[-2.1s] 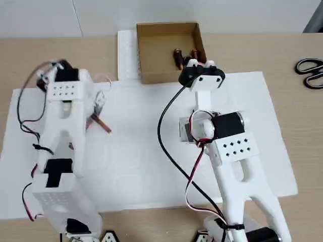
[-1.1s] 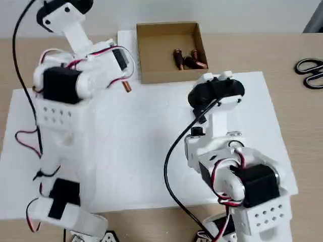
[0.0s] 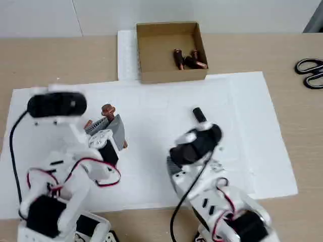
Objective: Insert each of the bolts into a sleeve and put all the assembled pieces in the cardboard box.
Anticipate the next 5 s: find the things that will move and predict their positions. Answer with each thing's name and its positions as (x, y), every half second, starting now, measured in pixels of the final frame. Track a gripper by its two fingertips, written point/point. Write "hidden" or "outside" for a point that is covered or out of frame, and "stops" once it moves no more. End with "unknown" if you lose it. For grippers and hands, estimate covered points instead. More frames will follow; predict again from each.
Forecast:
copper bolt: (116, 127) (111, 129) (119, 130) (128, 132) (135, 135) (140, 140) (143, 145) (144, 148) (144, 151) (144, 153) hidden
left gripper: (107, 117)/(119, 114) (101, 122)/(113, 117) (111, 124)/(122, 119) (120, 126)/(131, 122) (127, 128)/(139, 125) (134, 134)/(145, 130) (139, 138)/(151, 135) (140, 135)/(156, 135) (141, 132)/(161, 136) (137, 121)/(159, 125) (124, 100)/(147, 99)
right gripper: (169, 156)/(180, 150) (151, 154)/(162, 147) (147, 155)/(157, 146) (142, 155)/(151, 145) (139, 156)/(148, 144) (140, 155)/(150, 143) (141, 154)/(150, 143) (140, 154)/(150, 143) (139, 154)/(149, 143) (142, 150)/(152, 140) (151, 139)/(162, 131)

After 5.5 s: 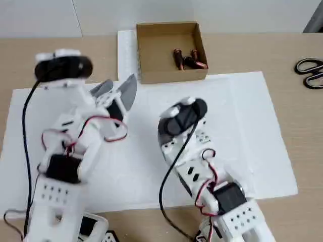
copper bolt: hidden (183, 100) (181, 65) (181, 48) (173, 51) hidden hidden hidden hidden hidden hidden
black sleeve: hidden (183, 101) (181, 66) hidden hidden hidden hidden hidden hidden hidden hidden
left gripper: (111, 80)/(134, 74) (111, 82)/(134, 74) (115, 90)/(137, 86) (116, 92)/(137, 90) (116, 92)/(137, 90) (116, 92)/(137, 90) (114, 93)/(136, 91) (109, 95)/(131, 92) (104, 97)/(127, 92) stops
right gripper: (160, 128)/(171, 123) (177, 105)/(188, 101) (175, 70)/(187, 67) (176, 52)/(186, 50) (168, 54)/(178, 52) (163, 57)/(176, 54) (162, 60)/(178, 55) (164, 63)/(181, 59) (166, 66)/(184, 63) (173, 80)/(191, 77) (184, 102)/(201, 99)

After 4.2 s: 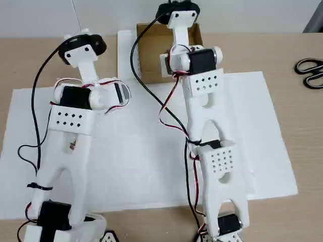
left gripper: (102, 98)/(125, 93) (102, 98)/(126, 93) (102, 99)/(126, 94) (102, 99)/(126, 94) (102, 99)/(126, 94) (102, 99)/(126, 94) (102, 99)/(126, 94) (97, 98)/(121, 92) (83, 95)/(107, 89) (69, 92)/(94, 86) (63, 108)/(84, 97)
right gripper: (167, 67)/(185, 65) (178, 89)/(195, 86) (188, 111)/(205, 107) (191, 117)/(207, 113) (192, 117)/(206, 113) (194, 117)/(205, 113) (195, 117)/(204, 113) (198, 121)/(208, 118) (207, 130)/(217, 128) (215, 138)/(225, 138) (218, 147)/(228, 148)

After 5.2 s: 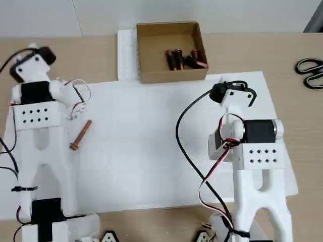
copper bolt: (81, 135) (81, 135) (81, 135) (81, 135) (81, 135) (78, 133) (74, 130) (77, 130) (80, 112) hidden hidden
black sleeve: hidden hidden hidden hidden hidden hidden hidden hidden (228, 158) (228, 158) (242, 160)
white paper sheet: (143, 144) (143, 144) (143, 144) (143, 144) (143, 144) (139, 143) (135, 142) stops
left gripper: (63, 119)/(82, 106) (63, 129)/(82, 115) (64, 138)/(82, 125) (56, 136)/(69, 135) (57, 133)/(77, 138) (62, 132)/(79, 136) (67, 131)/(77, 134) (72, 129)/(82, 132) (74, 113)/(83, 117) (79, 112)/(83, 121) (98, 118)/(100, 127)
right gripper: (218, 151)/(228, 151) (218, 151)/(228, 151) (218, 151)/(228, 151) (218, 151)/(228, 151) (218, 152)/(228, 152) (218, 153)/(228, 154) (218, 154)/(228, 155) (218, 154)/(228, 155) (223, 157)/(233, 158) (223, 157)/(233, 158) (237, 158)/(247, 160)

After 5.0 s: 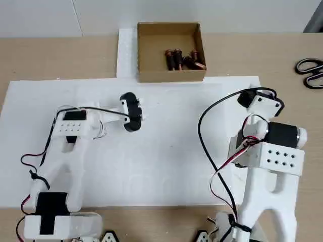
black sleeve: (242, 160) (243, 160) (243, 160) (243, 160) (238, 159) (233, 158) (233, 157) hidden hidden (229, 155) (228, 156)
left gripper: (98, 118)/(100, 127) (103, 118)/(105, 127) (102, 116)/(105, 129) (93, 85)/(106, 88) (99, 103)/(113, 97) (105, 120)/(119, 106) (106, 127)/(119, 111) (103, 133)/(115, 117) (104, 132)/(113, 115) (105, 131)/(112, 112) (105, 131)/(112, 112)
right gripper: (237, 158)/(247, 160) (238, 158)/(248, 160) (238, 158)/(248, 160) (238, 158)/(248, 160) (233, 158)/(243, 159) (228, 157)/(238, 158) (228, 156)/(238, 157) (225, 155)/(235, 156) stops

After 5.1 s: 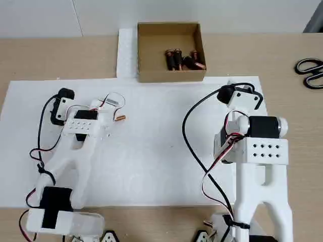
copper bolt: (108, 122) (108, 122) (107, 121) (106, 121) (104, 119) (101, 118) (99, 117) (100, 123) (101, 129) (101, 134) (101, 134)
left gripper: (105, 131)/(112, 112) (105, 133)/(111, 115) (105, 131)/(110, 116) (104, 128)/(109, 117) (101, 126)/(108, 117) (98, 123)/(106, 117) (95, 122)/(106, 119) (96, 126)/(109, 126) (96, 130)/(112, 134) (96, 133)/(113, 141) (94, 130)/(108, 136)
right gripper: (223, 155)/(233, 156) (223, 155)/(233, 156) (223, 155)/(233, 156) (223, 154)/(233, 155) (225, 155)/(235, 156) (227, 155)/(237, 156) (229, 155)/(239, 156) stops

